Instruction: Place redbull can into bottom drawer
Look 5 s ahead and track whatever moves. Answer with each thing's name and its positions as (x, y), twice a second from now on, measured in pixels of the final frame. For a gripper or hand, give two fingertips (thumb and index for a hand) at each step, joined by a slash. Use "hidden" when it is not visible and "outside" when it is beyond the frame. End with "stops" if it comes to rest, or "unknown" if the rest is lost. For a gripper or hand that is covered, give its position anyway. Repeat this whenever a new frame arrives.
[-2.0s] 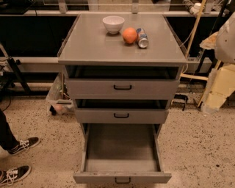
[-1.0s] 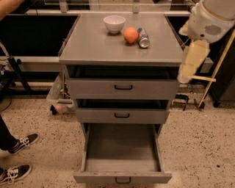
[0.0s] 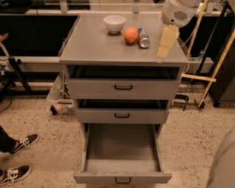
robot gripper with yellow fingers: (159, 61)/(159, 18) (166, 59)/(169, 22) (167, 62)/(172, 31) (161, 55)/(171, 24) (158, 53)/(170, 21) (152, 50)/(167, 20) (141, 44)/(161, 18) (140, 43)/(160, 19) (134, 41)/(153, 23) (134, 41)/(153, 24) (133, 43)/(151, 26)
human hand: (8, 35)/(4, 37) (16, 12)/(29, 20) (23, 0)/(40, 9) outside outside (5, 11)/(12, 7) outside outside outside outside outside

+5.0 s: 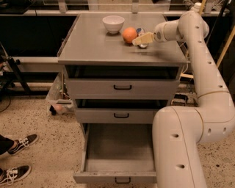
robot gripper with yellow fingers: (133, 43)/(151, 26) (136, 40)/(147, 31) (139, 37)/(145, 34) (140, 37)/(145, 33) (140, 37)/(145, 33) (140, 37)/(145, 33) (138, 40)/(145, 32) (133, 42)/(148, 29) (132, 43)/(149, 28) (125, 46)/(143, 30) (124, 46)/(141, 31)

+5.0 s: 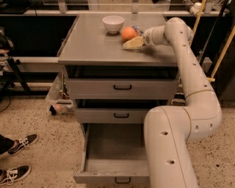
blue and silver Red Bull can: (140, 35) (138, 35) (133, 35) (143, 35) (162, 36) (178, 37) (184, 42) (200, 32) (211, 21) (207, 22) (197, 48)
orange: (129, 35) (125, 35) (113, 33) (101, 29) (93, 25) (88, 19) (82, 15) (87, 13) (94, 11) stops
robot gripper with yellow fingers: (124, 46)/(141, 31) (126, 44)/(139, 34) (126, 43)/(137, 36) (140, 42)/(148, 35) (162, 44)/(169, 36) (179, 46)/(189, 38) (185, 53)/(196, 43) (200, 48)/(213, 33) (209, 41)/(225, 23) (205, 43)/(222, 24) (195, 66)/(210, 49)

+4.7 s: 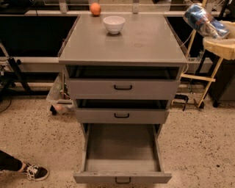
blue and silver Red Bull can: (206, 23) (192, 60) (178, 98) (165, 129) (161, 140) (158, 139) (151, 139) (145, 144) (140, 146) (136, 149) (136, 152)
robot gripper with yellow fingers: (204, 43)/(220, 24) (190, 77)/(204, 61) (176, 112)/(188, 98) (165, 141)/(175, 129) (160, 151)/(170, 139) (157, 150)/(167, 139) (149, 148)/(159, 139) (144, 152)/(151, 142) (139, 153)/(145, 144) (136, 156)/(142, 144) (135, 162)/(143, 141)

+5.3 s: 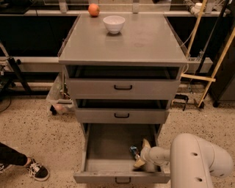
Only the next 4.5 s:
robot gripper with yellow fingers: (134, 166)/(144, 140) (135, 167)/(144, 139) (134, 158)/(148, 130) (129, 149)/(150, 122) (126, 146)/(147, 119) (137, 131)/(160, 105) (153, 106)/(183, 80) (189, 94)/(221, 69) (200, 90)/(234, 66) (214, 80)/(234, 62)

